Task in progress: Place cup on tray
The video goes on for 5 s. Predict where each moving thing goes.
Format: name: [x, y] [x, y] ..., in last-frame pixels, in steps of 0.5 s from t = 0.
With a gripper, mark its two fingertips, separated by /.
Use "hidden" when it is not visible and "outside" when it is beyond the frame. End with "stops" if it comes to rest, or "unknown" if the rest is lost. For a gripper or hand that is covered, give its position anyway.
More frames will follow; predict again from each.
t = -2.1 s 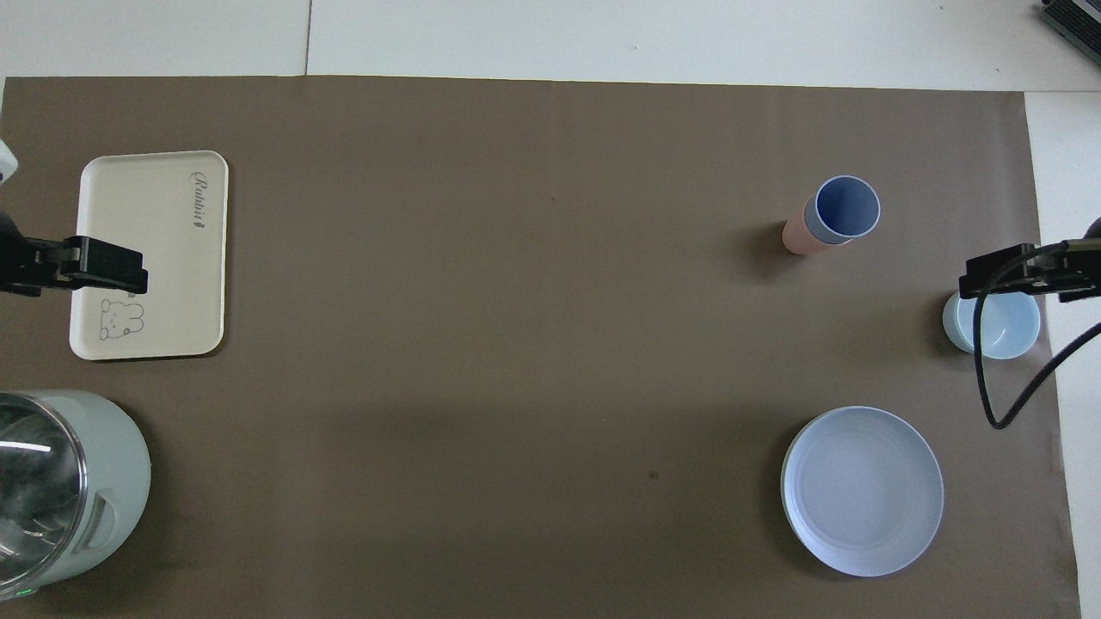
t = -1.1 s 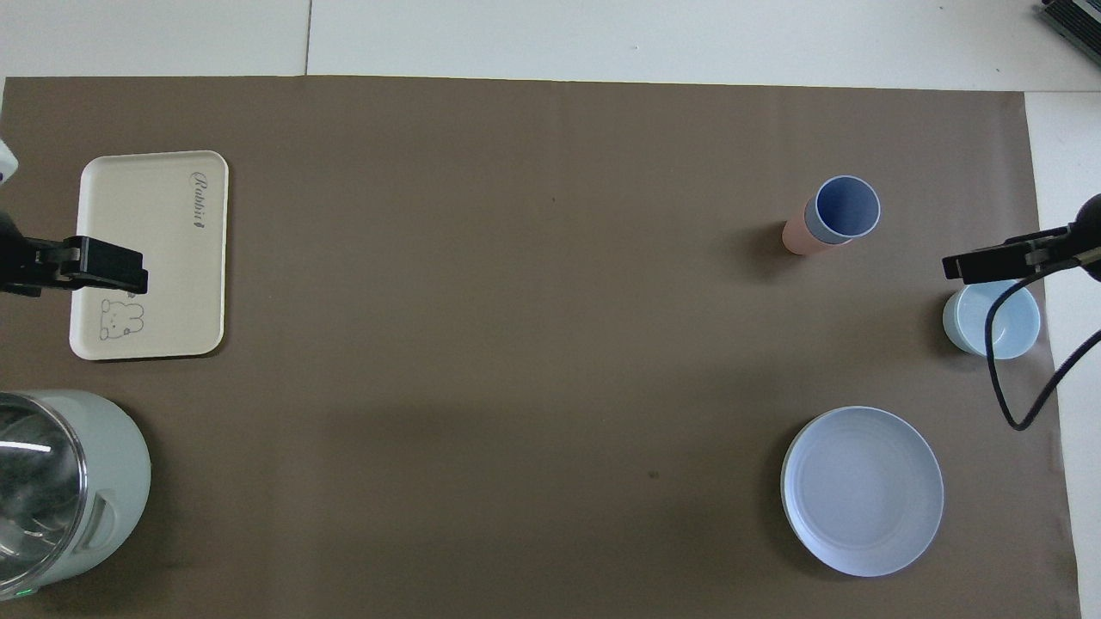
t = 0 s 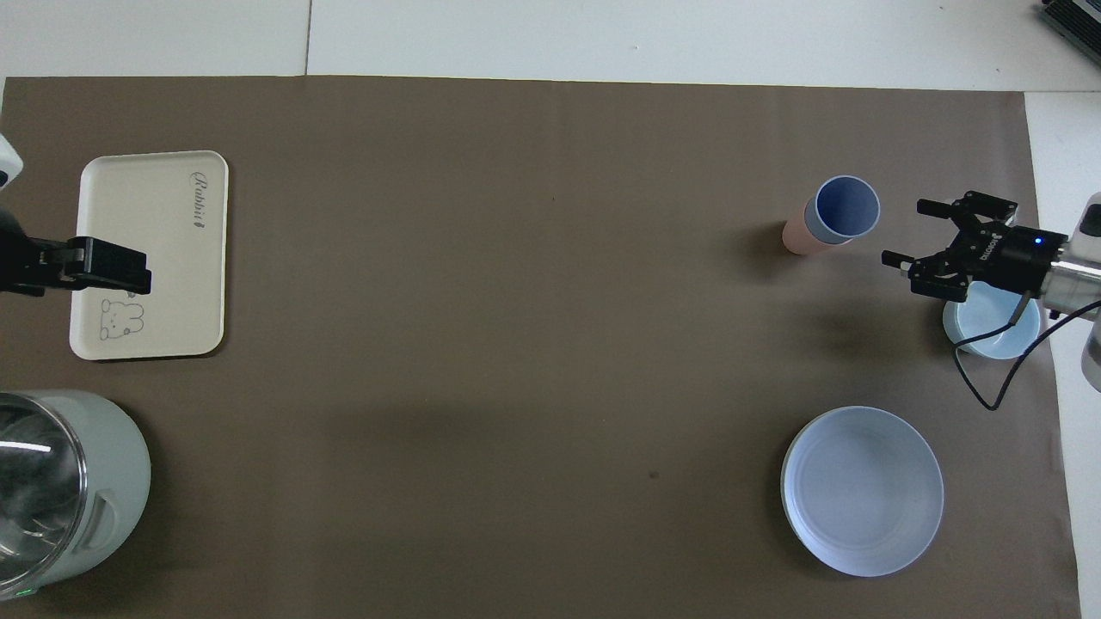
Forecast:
blue cup: [836, 213] [836, 213] [834, 212] [833, 211] [834, 207] [829, 168] [806, 155] [717, 179] [695, 195] stops
pink cup: [821, 224] [820, 224] [817, 224] [818, 222] [819, 218] [820, 188] [807, 177] [729, 200] [712, 210] stops
robot's left gripper: [140, 281]/[39, 285] [143, 281]/[42, 284] [139, 281]/[38, 284] [137, 276]/[36, 280] [145, 274]/[49, 280] [223, 241]/[153, 264] [443, 203]/[388, 246] [602, 163]/[559, 207] [634, 155]/[602, 195] [661, 185]/[633, 216] [664, 213]/[660, 218]
robot's right gripper: [917, 206]/[884, 253] [877, 208]/[846, 255] [843, 200]/[811, 246] [826, 202]/[794, 247] [832, 193]/[800, 232] [826, 166]/[789, 203] [823, 161]/[779, 201] [752, 180]/[707, 227] [735, 190]/[694, 242] stops

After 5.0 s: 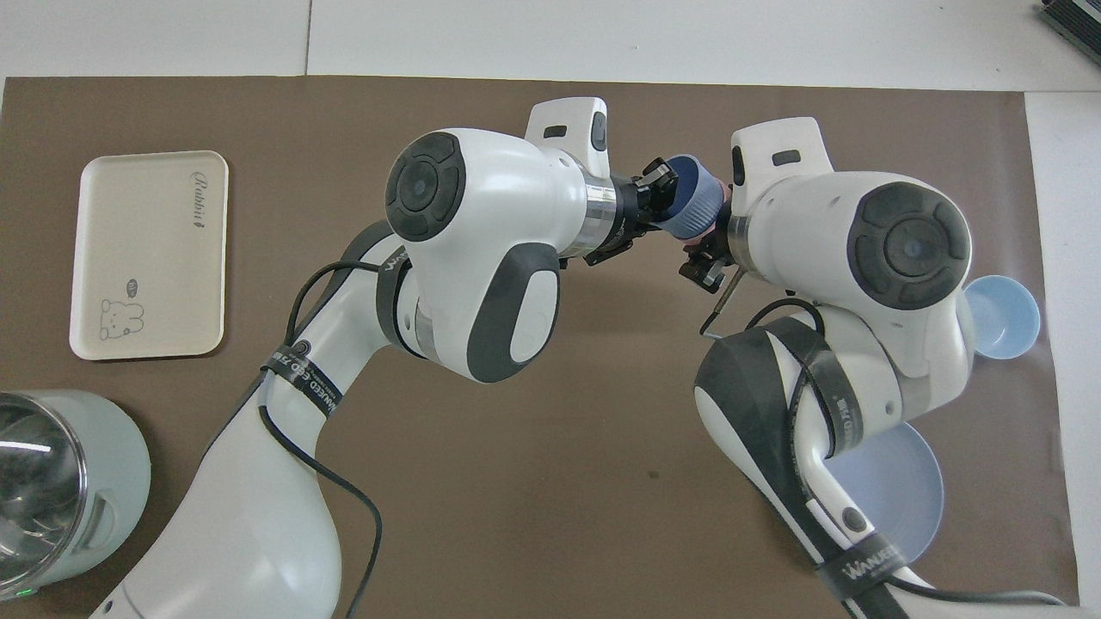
blue cup: [693, 198] [636, 158] [458, 94] [266, 104] [115, 181] [84, 205] [103, 213] stops
pink cup: [710, 212] [714, 207] [721, 203] [779, 166] [844, 160] [832, 173] [829, 204] [827, 211] stops
robot's left gripper: [664, 213]/[660, 218] [630, 175]/[625, 181] [413, 93]/[409, 99] [215, 95]/[209, 98] [62, 179]/[56, 181] [47, 201]/[41, 202] [69, 203]/[53, 207] [93, 177]/[26, 188] [148, 174]/[63, 167] [144, 208]/[45, 202] [119, 251]/[21, 248]
robot's right gripper: [734, 192]/[695, 246] [738, 186]/[699, 240] [742, 182]/[702, 236] [804, 144]/[759, 189] [858, 140]/[818, 175] [842, 155]/[807, 188] [837, 188]/[804, 222] [837, 191]/[804, 226] [840, 194]/[802, 233] [855, 182]/[813, 220] [865, 160]/[814, 191]

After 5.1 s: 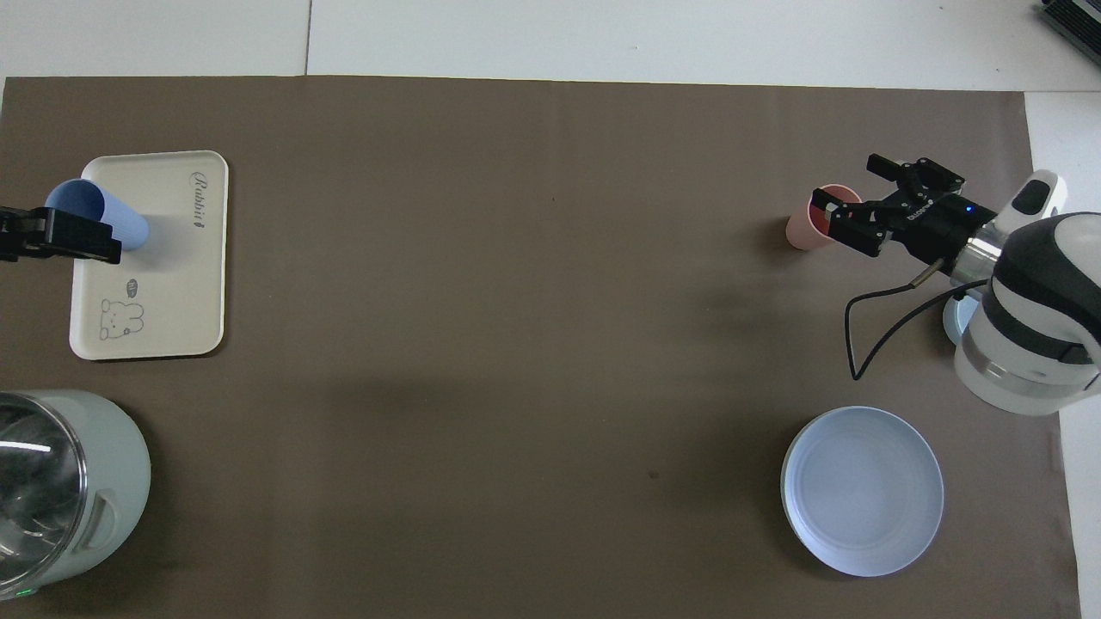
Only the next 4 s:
robot's right gripper: [867, 161]/[815, 194] [905, 169]/[846, 203] [1005, 235]/[923, 244] [1085, 304]/[990, 299] [1092, 311]/[997, 304] [1080, 309]/[985, 304] [1070, 313]/[972, 304] stops

